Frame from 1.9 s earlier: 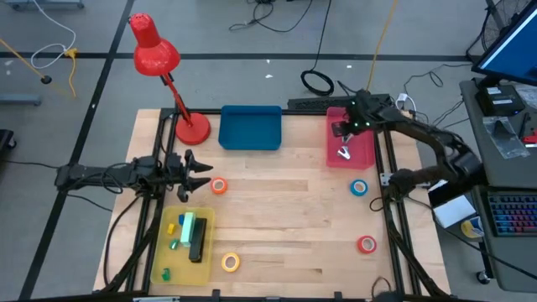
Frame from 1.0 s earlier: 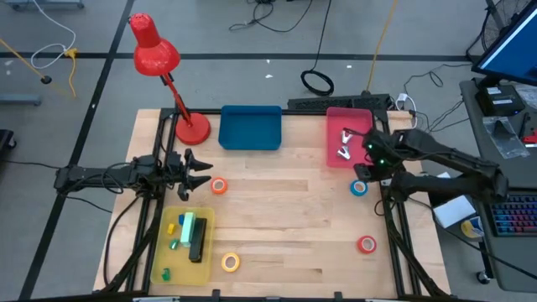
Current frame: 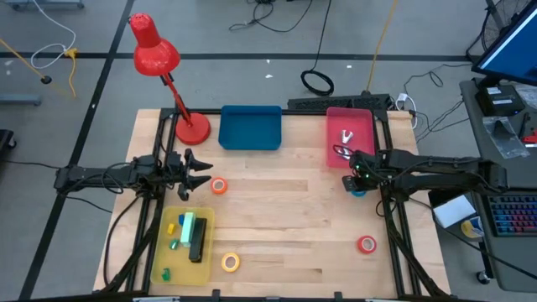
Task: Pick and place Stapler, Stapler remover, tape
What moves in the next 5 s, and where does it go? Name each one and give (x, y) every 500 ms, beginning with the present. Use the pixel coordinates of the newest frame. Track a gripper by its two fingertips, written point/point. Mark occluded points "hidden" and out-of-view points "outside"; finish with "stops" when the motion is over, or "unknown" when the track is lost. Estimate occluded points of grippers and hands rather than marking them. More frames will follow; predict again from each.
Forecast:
blue tape roll: (358, 188) (357, 188) (356, 190) (352, 189) (324, 187) (304, 167) (275, 150) (263, 146) (262, 141) (261, 142) (246, 144)
robot's left gripper: (213, 167)/(212, 177) (213, 167)/(212, 177) (213, 167)/(212, 177) (213, 165)/(212, 175) (206, 154)/(203, 163) (198, 144)/(196, 153) (216, 143)/(216, 151) (246, 142)/(249, 152) (265, 144)/(269, 155) (269, 150)/(270, 153) (250, 155)/(251, 156)
robot's right gripper: (354, 191)/(359, 190) (348, 189)/(353, 189) (348, 190)/(353, 190) (350, 194)/(353, 193) (320, 191)/(321, 191) (301, 166)/(301, 166) (273, 149)/(273, 149) (261, 148)/(261, 148) (260, 141)/(260, 141) stops

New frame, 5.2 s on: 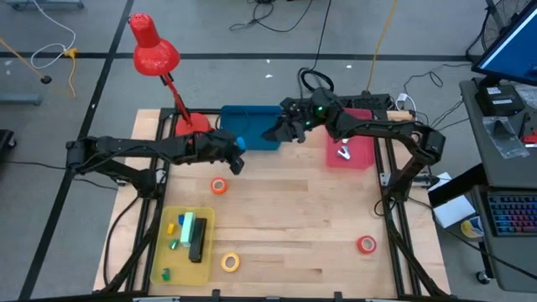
blue tape roll: (240, 145) hidden (234, 125) (234, 125) (234, 125) (236, 125) (236, 125) hidden (236, 125) (236, 125) hidden
robot's left gripper: (245, 148)/(247, 150) (243, 125)/(244, 126) (241, 123)/(243, 124) (237, 129)/(239, 131) (236, 128)/(237, 129) (237, 122)/(244, 128) (235, 133)/(242, 143) (239, 171)/(246, 181) (242, 172)/(250, 182) (242, 169)/(251, 179) (242, 163)/(250, 173)
robot's right gripper: (265, 138)/(262, 136) (283, 137)/(281, 133) (308, 140)/(306, 135) (319, 145)/(318, 139) (330, 143)/(329, 138) (330, 143)/(329, 138) (330, 146)/(329, 140) (331, 152)/(329, 146) (339, 154)/(338, 148) (338, 148)/(340, 144) (338, 155)/(338, 151)

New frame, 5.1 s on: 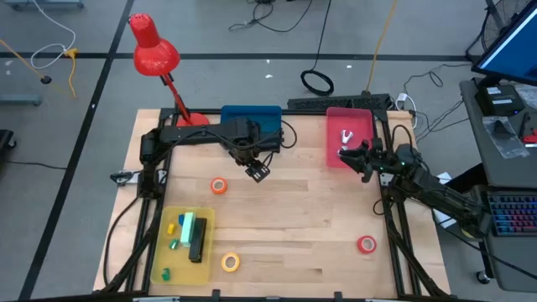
orange tape roll: (219, 185) (219, 185) (219, 185) (219, 185) (218, 187) hidden hidden hidden hidden (257, 124) (257, 124)
robot's left gripper: (242, 162)/(250, 172) (242, 161)/(250, 170) (225, 175)/(233, 184) (220, 184)/(229, 192) (222, 193)/(227, 198) (258, 156)/(259, 157) (260, 117)/(261, 117) (259, 127)/(260, 127) (258, 125)/(261, 127) (254, 121)/(261, 125) (256, 179)/(259, 189)

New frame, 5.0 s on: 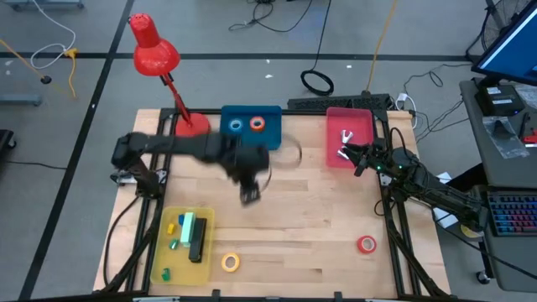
yellow tape roll: (231, 263) hidden hidden hidden hidden hidden (251, 209) (247, 125) (248, 127) (249, 132) (248, 135)
robot's left gripper: (256, 179)/(259, 189) (245, 233)/(244, 245) (236, 242)/(233, 253) (234, 247)/(231, 258) (231, 250)/(228, 260) (233, 252)/(232, 258) (253, 203)/(253, 205) (242, 113)/(243, 114) (245, 124)/(246, 125) (248, 128)/(248, 129) (247, 128)/(248, 131)

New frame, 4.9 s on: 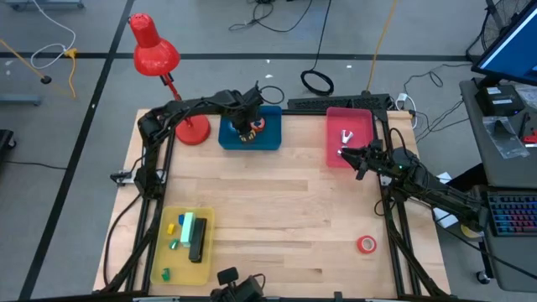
robot's left gripper: (247, 129)/(248, 130) (247, 128)/(248, 132) (246, 128)/(248, 133) (251, 142)/(254, 147) (241, 151)/(245, 157) (213, 147)/(216, 152) (201, 152)/(203, 156) (200, 155)/(202, 159) (204, 160)/(205, 166) stops
robot's right gripper: (341, 153)/(342, 150) (341, 154)/(342, 151) (342, 150)/(343, 147) (345, 156)/(344, 152) (355, 163)/(352, 157) (346, 165)/(345, 159) (341, 188)/(341, 183) (360, 228)/(361, 221) (368, 236)/(370, 229) stops

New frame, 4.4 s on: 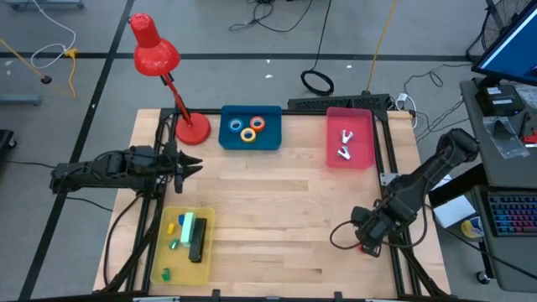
red tape roll: (367, 244) (367, 244) (367, 244) (367, 244) (366, 244) (357, 239) (336, 226) (315, 212) (292, 174) (289, 164) (290, 167)
robot's left gripper: (204, 161)/(205, 167) (204, 161)/(205, 167) (204, 161)/(205, 167) (204, 161)/(205, 167) (204, 162)/(205, 167) (204, 162)/(205, 167) (204, 161)/(205, 167) (204, 158)/(205, 164) (201, 138)/(202, 143) (238, 143)/(239, 149) (278, 152)/(279, 159)
robot's right gripper: (369, 239)/(372, 232) (368, 238)/(371, 231) (367, 240)/(368, 233) (367, 240)/(368, 233) (369, 241)/(370, 234) (367, 241)/(370, 235) (358, 242)/(358, 241) (316, 212)/(316, 211) (289, 173)/(289, 172) (284, 164)/(284, 164) (287, 171)/(286, 171)

